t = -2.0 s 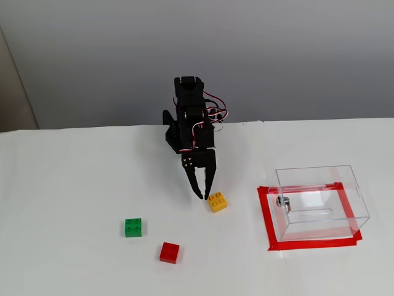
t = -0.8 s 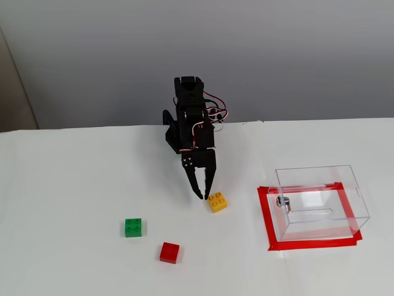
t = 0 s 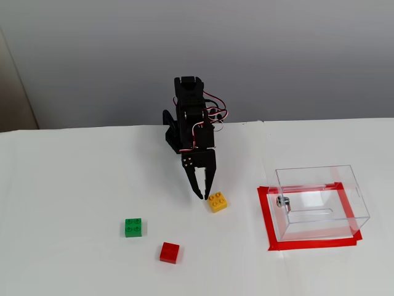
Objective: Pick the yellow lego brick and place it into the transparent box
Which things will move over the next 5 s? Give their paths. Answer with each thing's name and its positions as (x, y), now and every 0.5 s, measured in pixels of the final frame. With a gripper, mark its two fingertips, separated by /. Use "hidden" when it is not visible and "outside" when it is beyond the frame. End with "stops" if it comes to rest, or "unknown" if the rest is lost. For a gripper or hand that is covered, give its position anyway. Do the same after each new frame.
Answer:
black robot gripper: (202, 199)/(206, 199) (202, 199)/(206, 199) (204, 198)/(208, 199) (211, 192)/(214, 192) (207, 186)/(220, 183) (196, 188)/(213, 184) (182, 188)/(217, 184) (183, 189)/(217, 184) (175, 189)/(220, 187) (177, 193)/(222, 190) (181, 198)/(225, 193)

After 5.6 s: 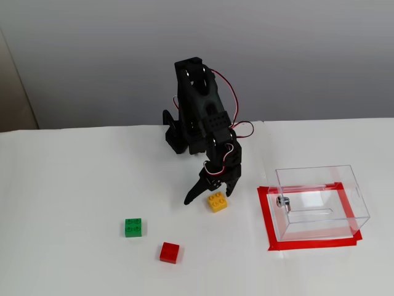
yellow lego brick: (217, 202) (217, 202) (218, 202) (219, 201) (220, 201) (221, 201) (222, 201) (225, 201) (243, 191) (290, 176) (319, 179)
black robot gripper: (185, 204)/(228, 196) (185, 204)/(227, 196) (188, 205)/(227, 197) (201, 204)/(228, 197) (211, 203)/(228, 197) (210, 203)/(228, 196) (211, 202)/(228, 196) (214, 203)/(231, 196) (232, 195)/(249, 184) (280, 183)/(292, 167) (310, 186)/(319, 169)

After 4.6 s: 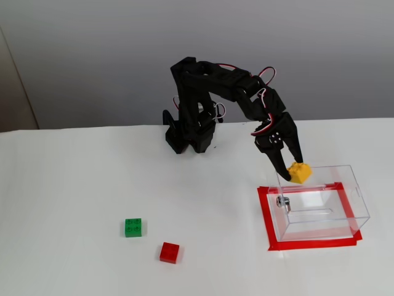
yellow lego brick: (300, 173) (324, 180) (324, 182) (306, 216) (293, 205) stops
black robot gripper: (289, 180)/(301, 163) (315, 188)/(324, 171) (315, 187)/(325, 170) (308, 195)/(324, 173) (308, 195)/(324, 175) (295, 192)/(305, 181) (263, 189)/(267, 188) (232, 191)/(236, 190) (207, 193)/(211, 193) (205, 195)/(208, 196) (202, 198)/(206, 198)

